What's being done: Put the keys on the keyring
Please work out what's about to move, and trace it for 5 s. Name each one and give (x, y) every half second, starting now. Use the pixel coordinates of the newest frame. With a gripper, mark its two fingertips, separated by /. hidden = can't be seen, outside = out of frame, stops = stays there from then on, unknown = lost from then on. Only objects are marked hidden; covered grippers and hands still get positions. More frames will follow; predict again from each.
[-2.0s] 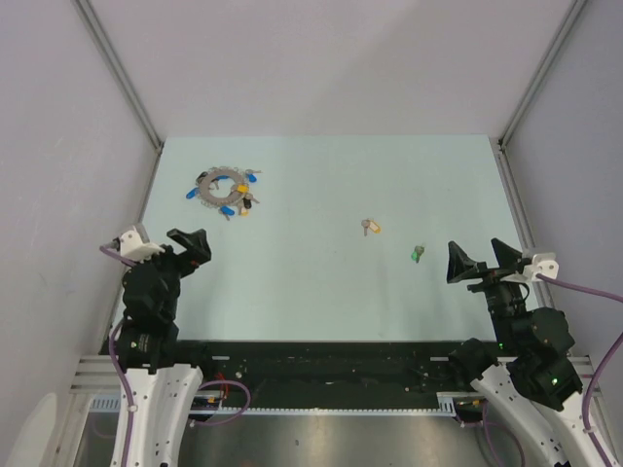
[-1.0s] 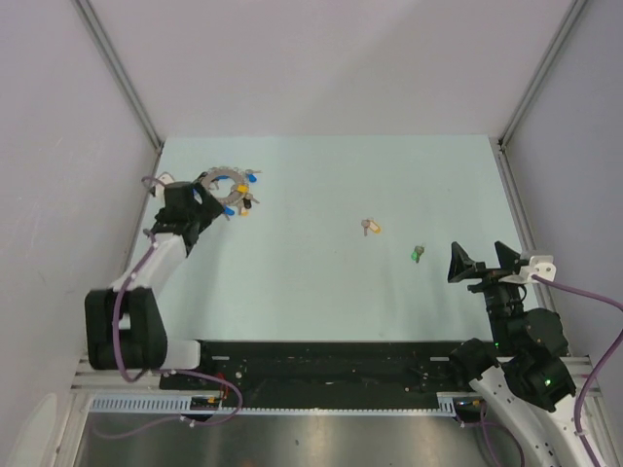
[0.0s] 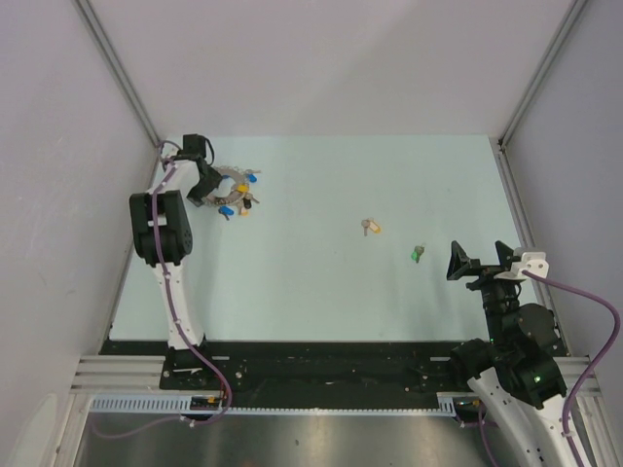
large metal keyring with tagged keys: (223, 189) (226, 191) (247, 214) (277, 249) (296, 264) (308, 274) (308, 274) (308, 274) (310, 274) (327, 274) (327, 273)
robot's left gripper: (202, 203)/(215, 188) (206, 206)/(215, 198) (232, 226)/(242, 221) (260, 274)/(273, 270) (292, 295)/(314, 289) (288, 273)/(318, 263) (222, 246)/(254, 236) (185, 241)/(219, 228) (184, 240)/(218, 227) (197, 237)/(232, 229) (268, 258)/(296, 266)
robot's right gripper: (455, 241)/(497, 240) (454, 241)/(496, 240) (451, 242)/(492, 240) (442, 245)/(483, 239) (429, 248)/(467, 235) (383, 251)/(413, 237) (320, 280)/(346, 263) (292, 291)/(317, 269) (301, 297)/(324, 273) (337, 292)/(359, 268) (361, 252)/(387, 240)

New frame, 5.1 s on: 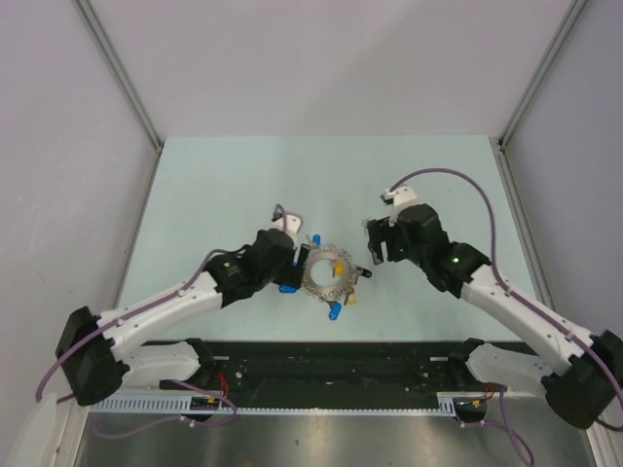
large metal keyring with tagged keys: (327, 273) (327, 273) (327, 273) (327, 273) (327, 272) (324, 268) (316, 266) (316, 270) stops
robot's left gripper: (277, 261)/(303, 270) (327, 288)/(332, 291) (324, 296)/(329, 299) (324, 297)/(327, 299) (325, 297)/(325, 297) (315, 270)/(315, 270) (311, 258)/(311, 258) (312, 249)/(312, 249) stops
robot's right gripper: (369, 245)/(396, 235) (392, 239)/(419, 235) (393, 239)/(420, 236) (393, 240)/(419, 237) (389, 242)/(415, 237) (368, 248)/(389, 238) (335, 261)/(348, 248) (325, 260)/(336, 247) (327, 259)/(338, 240) (320, 269)/(329, 252) (320, 265)/(320, 264)

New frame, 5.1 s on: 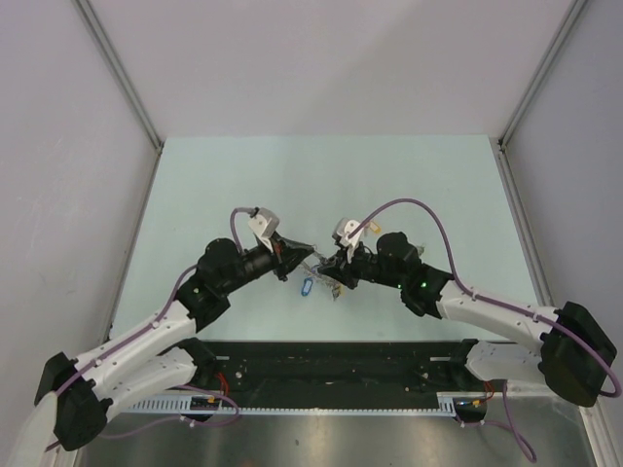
large metal keyring with tagged keys: (319, 270) (320, 270) (318, 272) (319, 273) (323, 274) (323, 276) (319, 280) (317, 284) (340, 281) (333, 294) (339, 297)
robot's left gripper: (313, 247)/(313, 247) (307, 254)/(307, 254) (309, 248)/(309, 248) (313, 249)/(313, 249) (316, 250)/(316, 250) (317, 251)/(317, 251) (302, 242)/(311, 253) (297, 245)/(315, 268) (301, 254)/(317, 278) (321, 263)/(327, 280) (331, 273)/(331, 279)
robot's right gripper: (320, 265)/(321, 264) (320, 271)/(321, 269) (325, 265)/(334, 250) (328, 250)/(330, 238) (321, 255)/(321, 246) (318, 253)/(318, 253) (319, 244)/(319, 244) (330, 263)/(330, 263) (335, 269)/(335, 269) (333, 275)/(333, 275) (336, 276)/(336, 276)

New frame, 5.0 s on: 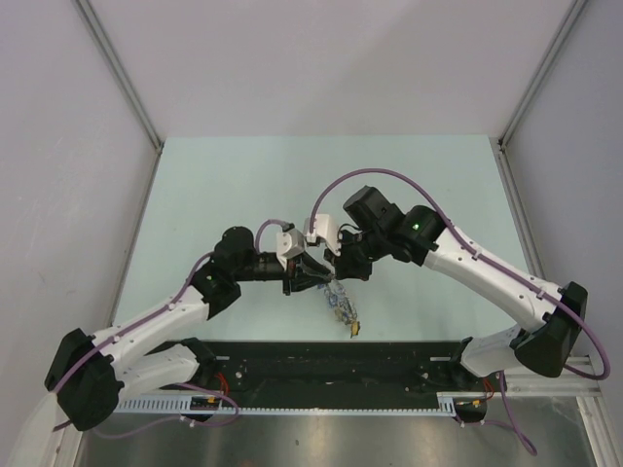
large metal keyring with tagged keys: (339, 297) (336, 293) (334, 296) (332, 300) (332, 302) (332, 303) (332, 304) (329, 299) (324, 290) (325, 288) (322, 285)
robot's left gripper: (331, 273)/(331, 279) (333, 271)/(334, 276) (333, 274)/(334, 279) (329, 278)/(329, 283) (331, 283)/(331, 287) (331, 284)/(331, 285) (332, 285)/(332, 285) (327, 281)/(327, 281) (322, 269)/(322, 269) (321, 267)/(321, 267) (318, 263)/(318, 263)
robot's right gripper: (336, 276)/(336, 276) (338, 275)/(338, 275) (336, 278)/(336, 278) (333, 279)/(333, 279) (332, 281)/(332, 281) (331, 282)/(331, 282) (333, 283)/(333, 283) (337, 275)/(338, 263) (336, 270)/(338, 261) (326, 263)/(329, 254) (321, 264)/(324, 258)

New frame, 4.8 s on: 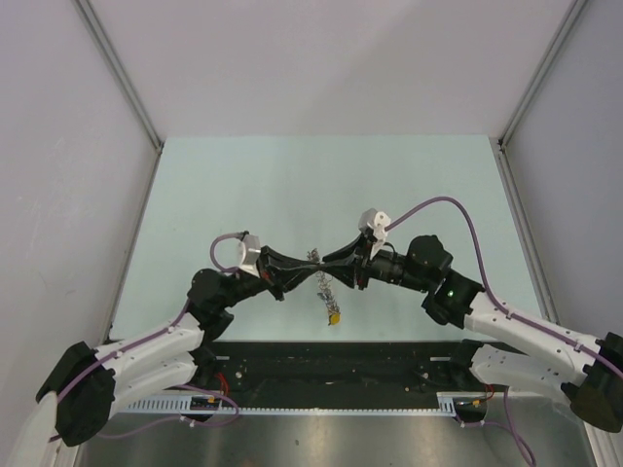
robot's left gripper: (319, 264)/(319, 264) (316, 261)/(316, 261) (316, 260)/(316, 260) (315, 259)/(315, 259) (314, 259)/(314, 259) (308, 255)/(314, 267) (299, 244)/(310, 265) (308, 251)/(314, 270) (315, 259)/(316, 265) stops

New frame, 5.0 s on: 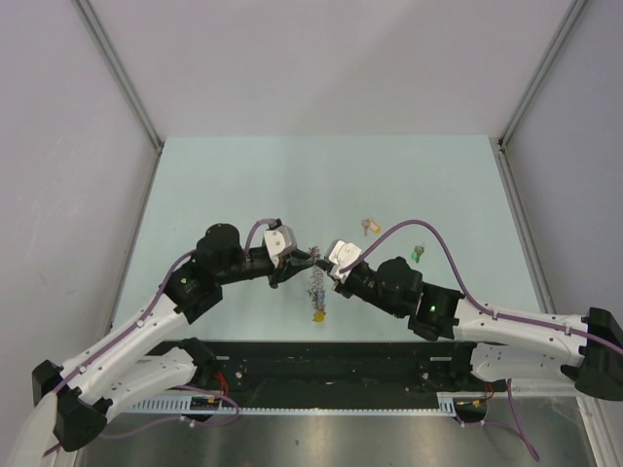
large metal keyring with tagged keys: (316, 283) (317, 282) (318, 284) (313, 280) (302, 260) (291, 261) (286, 259) stops
robot's left gripper: (311, 257)/(313, 262) (315, 259)/(316, 261) (315, 265)/(315, 265) (315, 266)/(315, 266) (295, 238)/(295, 238) (280, 237)/(280, 237) stops
robot's right gripper: (317, 261)/(317, 261) (318, 260)/(318, 260) (313, 266)/(324, 250) (359, 224)/(392, 211) (396, 232)/(424, 236) (426, 238)/(436, 242) (426, 245)/(429, 247) (423, 244)/(425, 245) (423, 244)/(425, 245) (422, 243)/(424, 244) (420, 241)/(420, 241)

